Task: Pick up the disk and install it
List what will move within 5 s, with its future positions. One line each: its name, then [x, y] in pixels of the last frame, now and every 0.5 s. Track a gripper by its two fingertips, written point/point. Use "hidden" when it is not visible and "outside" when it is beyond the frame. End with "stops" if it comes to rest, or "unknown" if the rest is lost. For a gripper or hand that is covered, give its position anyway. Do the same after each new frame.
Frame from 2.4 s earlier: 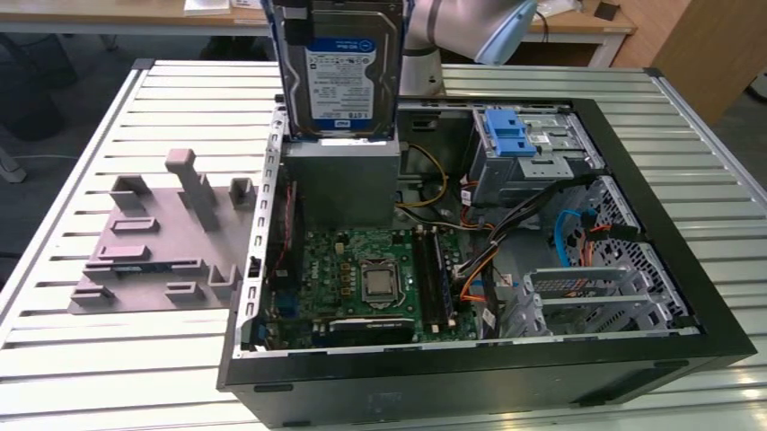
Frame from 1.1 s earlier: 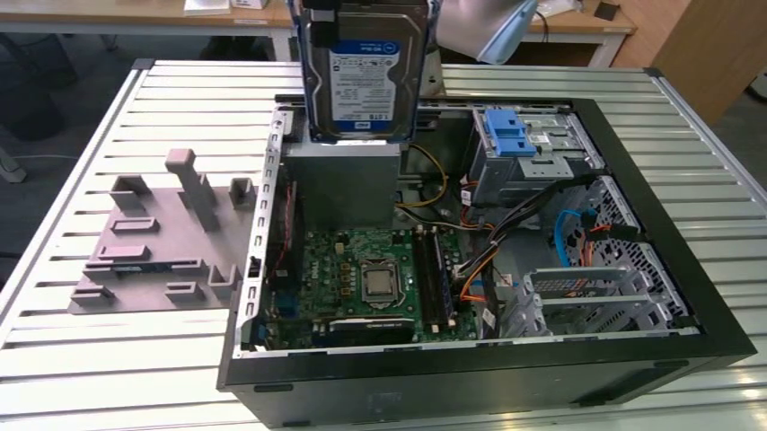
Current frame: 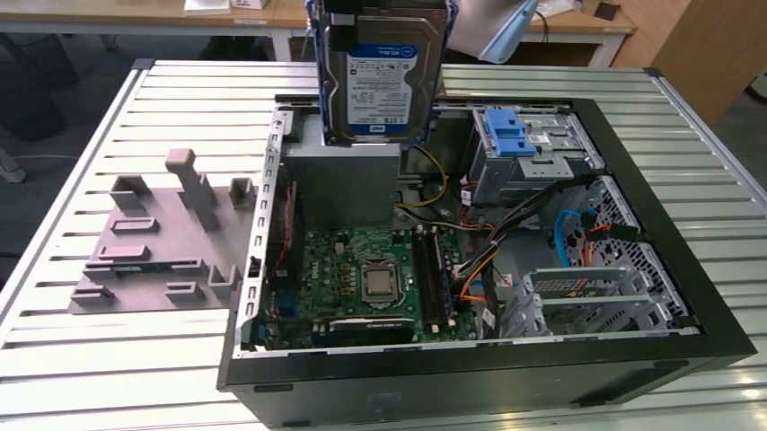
hard disk in blue caddy: [379, 69] [385, 76] [392, 82] [398, 88] [405, 94] [411, 99] [418, 102] stops
gripper: [348, 36]/[349, 53] [349, 40]/[350, 58] [350, 48]/[351, 66] [354, 57]/[354, 76] [367, 60]/[369, 79] [380, 64]/[382, 84] [384, 67]/[387, 87] stops

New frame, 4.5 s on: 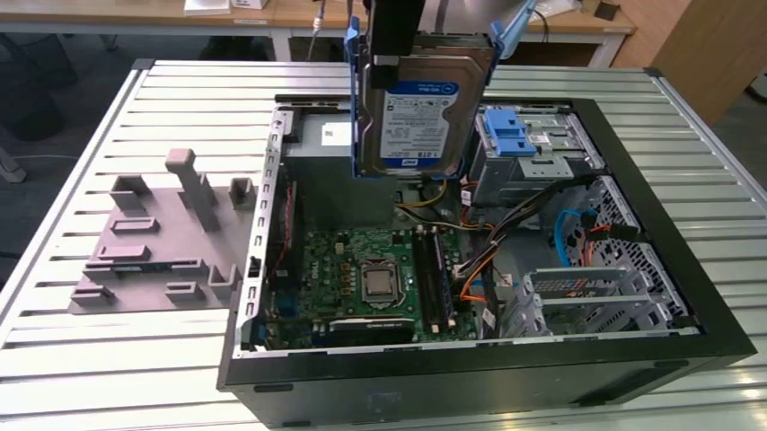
hard disk in blue caddy: [421, 104] [421, 106] [422, 109] [423, 114] [424, 123] [431, 127] [441, 128] [442, 132] [444, 142] [453, 150] [471, 154]
gripper: [385, 69]/[388, 89] [386, 70]/[388, 90] [386, 72]/[388, 93] [387, 77]/[389, 98] [388, 86]/[390, 107] [391, 89]/[394, 111] [405, 90]/[408, 111] [406, 93]/[409, 114] [408, 102]/[411, 124] [413, 111]/[417, 134] [432, 114]/[437, 138]

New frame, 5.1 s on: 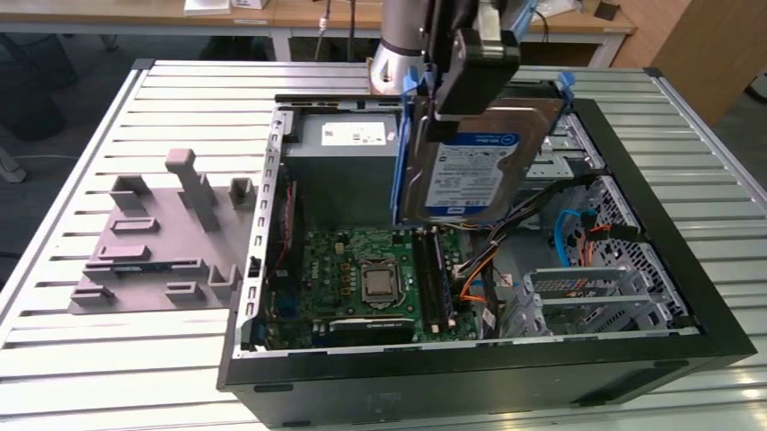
hard disk in blue caddy: [475, 154] [483, 164] [491, 174] [499, 180] [511, 182] [514, 189] [519, 196] [524, 201] [529, 205] [534, 211] [543, 213]
gripper: [437, 114]/[443, 138] [446, 118]/[452, 142] [450, 132]/[457, 158] [457, 139]/[463, 165] [470, 140]/[478, 167] [472, 145]/[480, 171] [479, 155]/[487, 182] [484, 161]/[492, 188] [488, 164]/[497, 191] [491, 169]/[500, 197] [502, 172]/[511, 200]

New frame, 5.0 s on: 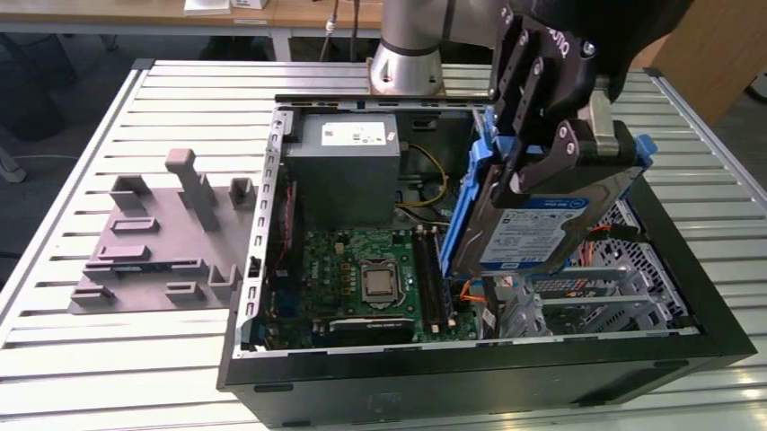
hard disk in blue caddy: [543, 213] [556, 213] [570, 213] [585, 213] [599, 213] [605, 215] [610, 215] [620, 215] [625, 215] [629, 216] [635, 218]
gripper: [502, 172]/[511, 200] [516, 172]/[526, 200] [530, 172]/[541, 200] [546, 172]/[558, 200] [562, 172]/[575, 200] [570, 174]/[583, 201] [573, 176]/[586, 203] [585, 175]/[599, 202] [592, 175]/[607, 202] [594, 176]/[609, 203] [601, 177]/[616, 204]

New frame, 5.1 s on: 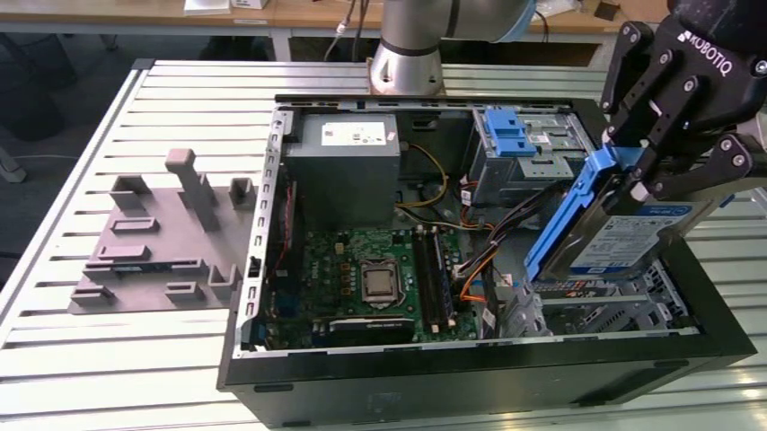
hard disk in blue caddy: [636, 218] [638, 219] [639, 221] [641, 223] [642, 225] [642, 229] [641, 230] [640, 232] [639, 233] stops
gripper: [603, 178]/[618, 205] [606, 179]/[621, 206] [607, 181]/[622, 208] [610, 183]/[625, 210] [612, 186]/[628, 213] [613, 190]/[629, 217] [613, 191]/[628, 219] [611, 194]/[627, 221] [611, 195]/[626, 222] stops

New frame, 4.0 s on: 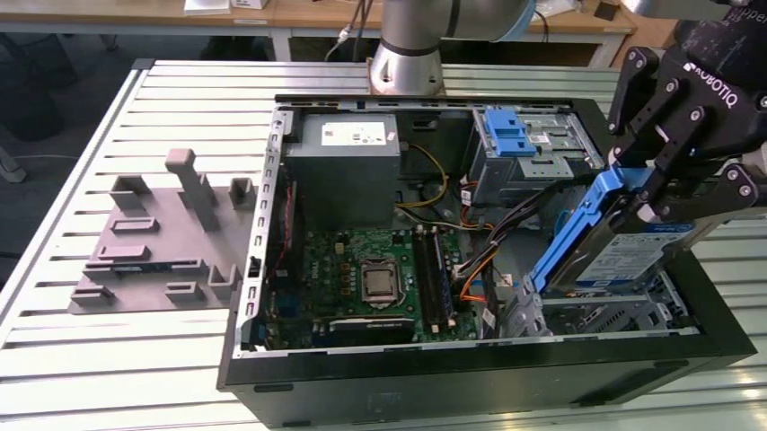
hard disk in blue caddy: [639, 233] [637, 235] [635, 237] [633, 239] [631, 241] [629, 243] [627, 245] [625, 247] [623, 249] stops
gripper: [611, 195]/[626, 222] [609, 197]/[624, 225] [608, 199]/[623, 226] [606, 201]/[621, 229] [605, 203]/[619, 230] [603, 205]/[618, 232] [602, 207]/[616, 234] [600, 209]/[614, 236] [599, 211]/[613, 238] stops

